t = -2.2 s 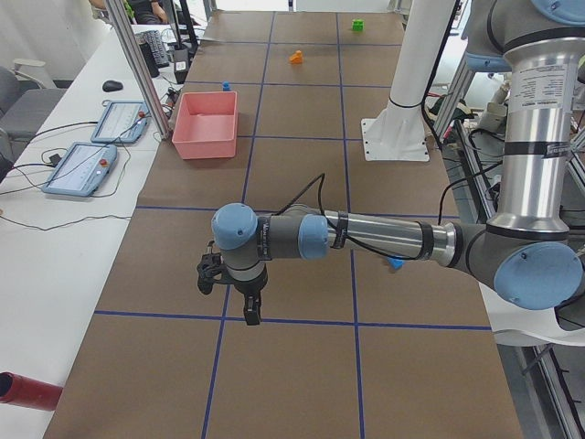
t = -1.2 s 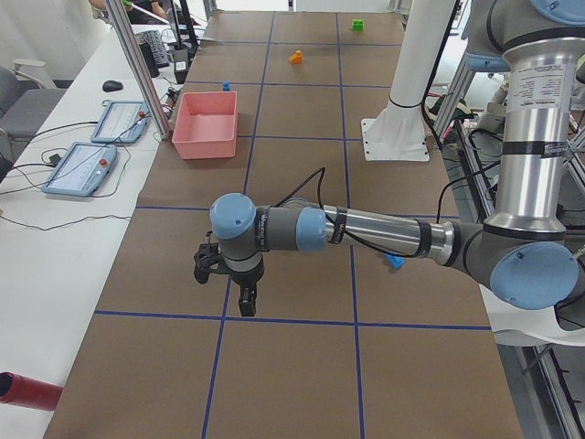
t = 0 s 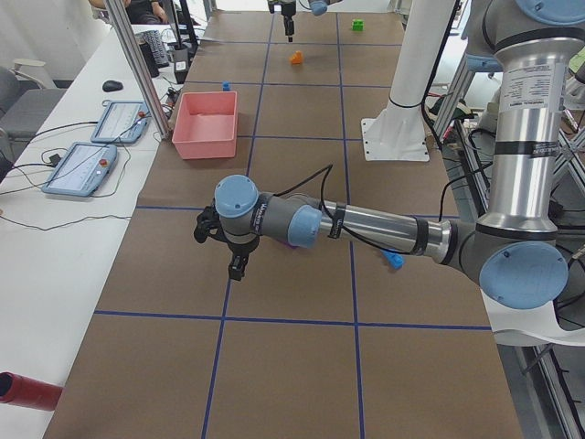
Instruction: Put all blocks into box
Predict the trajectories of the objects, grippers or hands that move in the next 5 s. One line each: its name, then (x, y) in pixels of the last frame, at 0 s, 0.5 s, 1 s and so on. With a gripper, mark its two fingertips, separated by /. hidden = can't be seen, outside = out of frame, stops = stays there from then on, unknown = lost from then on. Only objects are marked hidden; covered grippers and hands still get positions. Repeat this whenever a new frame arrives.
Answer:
orange block: (296, 58) (296, 58) (296, 58) (293, 54) (281, 42) (260, 43) (241, 47) (228, 59) (223, 81) (221, 109) (220, 123)
purple block: (285, 239) (285, 239) (285, 239) (285, 239) (285, 239) (285, 239) (285, 239) (286, 239) (289, 230) (293, 215) (277, 179)
robot's left gripper: (241, 274)/(252, 245) (241, 273)/(252, 244) (239, 270)/(251, 241) (242, 262)/(252, 233) (247, 237)/(258, 213) (260, 235)/(271, 215) (272, 240)/(283, 222) (275, 245)/(284, 229) (284, 246)/(288, 239) (294, 231)/(297, 224) (269, 174)/(272, 166)
robot's right gripper: (292, 45)/(289, 39) (298, 58)/(295, 51) (300, 63)/(297, 58) (297, 61)/(296, 58) (285, 47)/(285, 44) (263, 43)/(263, 40) (240, 56)/(242, 54) (228, 67)/(231, 64) (219, 81)/(221, 78) (216, 90)/(219, 86) (211, 82)/(214, 74)

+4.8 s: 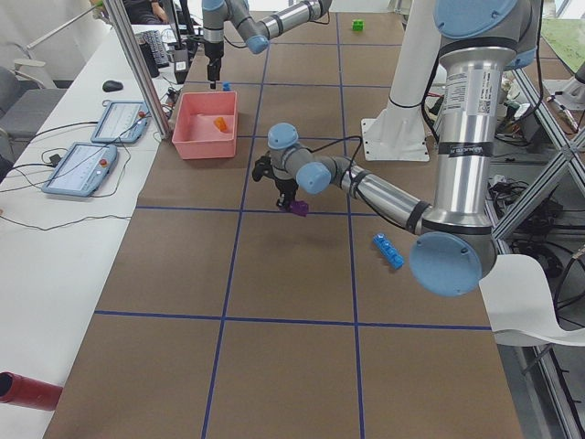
purple block: (295, 207) (256, 148) (228, 110) (219, 105) (210, 100) (212, 102) (214, 105) (216, 133) stops
small blue block: (226, 87) hidden hidden hidden hidden hidden hidden hidden hidden hidden (205, 106)
robot's left gripper: (285, 206)/(289, 199) (246, 140)/(249, 132) (214, 108)/(216, 101) (202, 103)/(203, 96) (205, 104)/(207, 98) (207, 105)/(208, 99) (208, 110)/(210, 104) (205, 115)/(207, 100) (199, 120)/(202, 101) (237, 166)/(243, 146) (296, 201)/(305, 181)
robot's right gripper: (214, 89)/(217, 81) (215, 76)/(216, 68) (223, 79)/(223, 68) (226, 87)/(226, 76) (230, 95)/(228, 84) (227, 92)/(227, 87) (219, 79)/(219, 75) (206, 62)/(207, 58) (204, 73)/(205, 69) (207, 96)/(208, 92) (207, 107)/(209, 102)

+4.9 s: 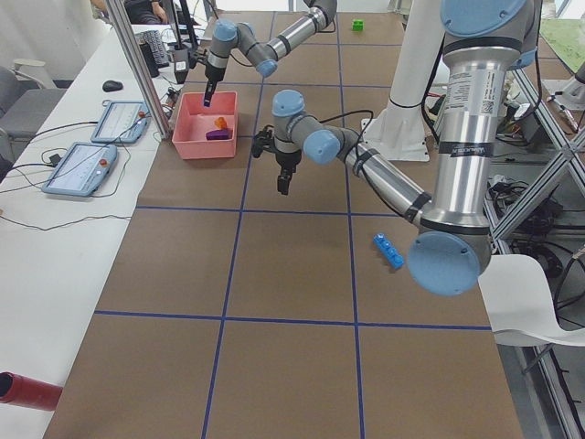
small blue block: (207, 102) (201, 119) stops
long blue block: (388, 251) (388, 251) (388, 251) (388, 251) (388, 251) (388, 251) (391, 245) (395, 235) (372, 208) (338, 180) (284, 150)
robot's left gripper: (285, 194)/(293, 174) (332, 218)/(344, 203) (358, 224)/(372, 211) (371, 241)/(386, 228) (374, 252)/(389, 238) (377, 252)/(392, 238) (384, 250)/(394, 241) (388, 238)/(393, 232) (379, 212)/(382, 205) (333, 183)/(336, 175) (275, 150)/(278, 143)
robot's right gripper: (207, 106)/(209, 102) (205, 105)/(210, 96) (205, 92)/(212, 83) (224, 61)/(228, 48) (235, 38)/(236, 24) (237, 30)/(238, 16) (237, 30)/(238, 16) (239, 25)/(238, 11) (267, 16)/(263, 4) (299, 21)/(294, 12) (323, 21)/(319, 13)

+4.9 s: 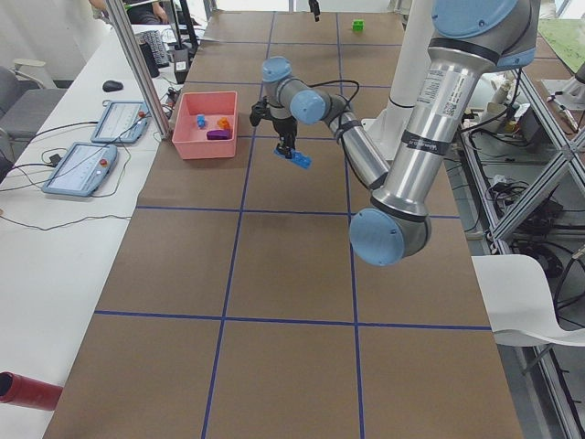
long blue block: (292, 156) (247, 124) (215, 102) (206, 97) (201, 100) (198, 104) hidden hidden hidden hidden hidden
green block: (357, 25) (357, 25) (357, 25) (357, 25) (353, 24) (347, 22) (325, 9) hidden hidden hidden (208, 90)
robot's left gripper: (286, 157)/(289, 150) (238, 124)/(240, 117) (210, 103)/(211, 97) (204, 100)/(206, 93) (199, 100)/(201, 94) (196, 107)/(198, 100) (197, 111)/(199, 103) (208, 114)/(211, 96) (233, 137)/(239, 120) (256, 179)/(264, 161) (260, 209)/(273, 192)
robot's right gripper: (319, 22)/(314, 14) (338, 19)/(333, 12) (353, 26)/(348, 19) (362, 28)/(359, 22) (356, 28)/(355, 25) (348, 25)/(347, 23) (329, 12)/(329, 10) outside (257, 16)/(257, 14) (222, 55)/(223, 52) (210, 87)/(211, 83)

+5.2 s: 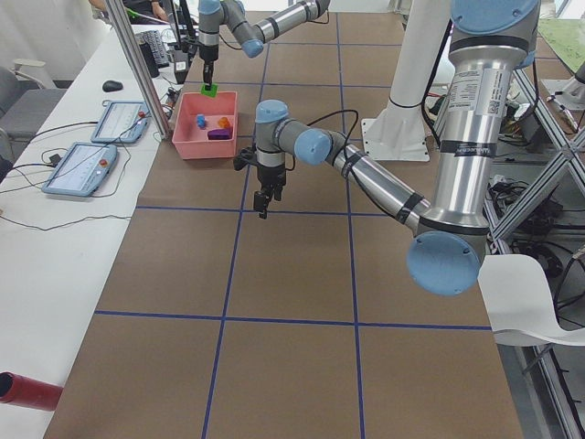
green block: (208, 90) (207, 105) (207, 114) stops
robot's left gripper: (263, 217)/(276, 201) (264, 230)/(278, 213) (250, 253)/(266, 234) (247, 282)/(265, 260) (253, 320)/(273, 295) (260, 318)/(275, 290) (275, 315)/(284, 283) (273, 323)/(282, 291) (270, 323)/(279, 290) stops
robot's right gripper: (209, 91)/(210, 87) (204, 89)/(207, 80) (212, 52)/(214, 46) (246, 23)/(243, 17) (286, 18)/(284, 12) (292, 16)/(291, 9) (294, 15)/(293, 10) (295, 13)/(295, 9) (298, 9)/(298, 4) (302, 3)/outside (299, 3)/outside

